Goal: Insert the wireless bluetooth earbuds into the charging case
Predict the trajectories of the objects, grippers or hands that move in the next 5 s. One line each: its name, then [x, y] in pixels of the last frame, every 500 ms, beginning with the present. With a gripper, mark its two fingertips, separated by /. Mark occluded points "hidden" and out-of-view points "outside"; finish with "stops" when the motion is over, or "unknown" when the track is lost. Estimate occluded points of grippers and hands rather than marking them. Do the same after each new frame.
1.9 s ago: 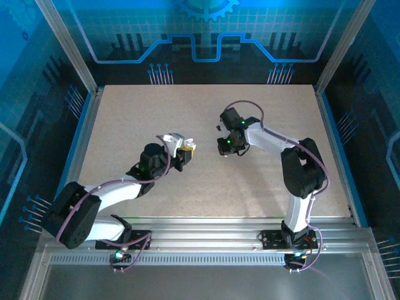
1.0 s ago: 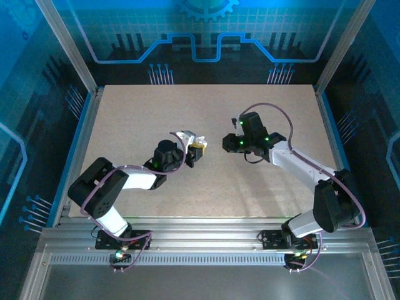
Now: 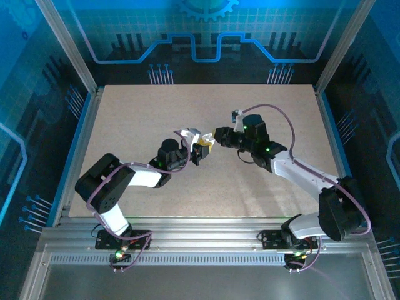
white earbud charging case: [208, 139] [207, 137] [207, 136] [207, 135] [208, 135] [209, 134] [210, 135] [212, 134] [216, 140] stops
robot's left gripper: [208, 142]/[211, 144] [208, 140]/[211, 142] [208, 139]/[211, 141] [209, 137]/[211, 139] [209, 137]/[212, 139] [210, 137]/[213, 139] [211, 138]/[214, 140] [213, 138]/[215, 140] [217, 142]/[218, 146] [218, 145]/[219, 149] [218, 146]/[219, 149]
robot's right gripper: [214, 132]/[216, 133] [208, 133]/[210, 133] [210, 129]/[211, 129] [211, 130]/[213, 130] [212, 130]/[214, 130] [213, 131]/[215, 131] [213, 131]/[217, 132] [216, 133]/[222, 133] [231, 136]/[240, 134] [224, 141]/[229, 138] [223, 143]/[226, 139]

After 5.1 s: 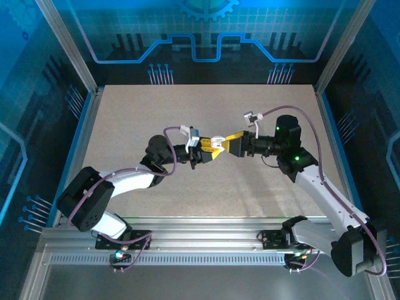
white earbud charging case: [217, 142] [217, 141] [218, 144] [218, 145] [219, 146] [219, 147] [219, 147] [223, 148] [230, 148] [237, 148] [244, 146]
robot's left gripper: [218, 146]/[219, 149] [219, 145]/[220, 148] [219, 145]/[220, 148] [219, 146]/[220, 150] [219, 146]/[219, 150] [220, 148]/[221, 152] [221, 149]/[221, 153] [221, 149]/[221, 154] [214, 142]/[219, 158] [183, 135]/[198, 142] [170, 139]/[187, 143]
robot's right gripper: [223, 143]/[226, 139] [218, 141]/[222, 137] [223, 143]/[226, 137] [226, 155]/[230, 142] [224, 152]/[225, 142] [222, 147]/[224, 138] [221, 148]/[222, 141] [220, 148]/[220, 145] [224, 144]/[225, 142] [236, 144]/[238, 144] [243, 143]/[245, 143]

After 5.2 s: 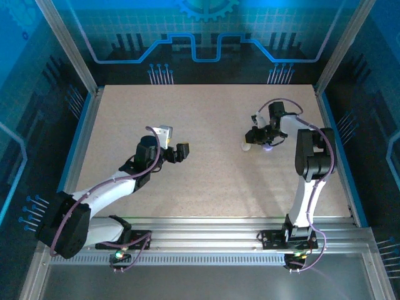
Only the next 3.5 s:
robot's left gripper: [169, 140]/[186, 144] [167, 139]/[184, 142] [147, 135]/[167, 135] [124, 135]/[146, 132] [122, 145]/[143, 141] [126, 143]/[147, 141] stops
robot's right gripper: [245, 142]/[247, 142] [248, 141]/[252, 141] [250, 140]/[256, 141] [256, 128]/[267, 129] [264, 143]/[285, 144] [262, 140]/[284, 139] [257, 142]/[278, 139] [257, 140]/[277, 136]

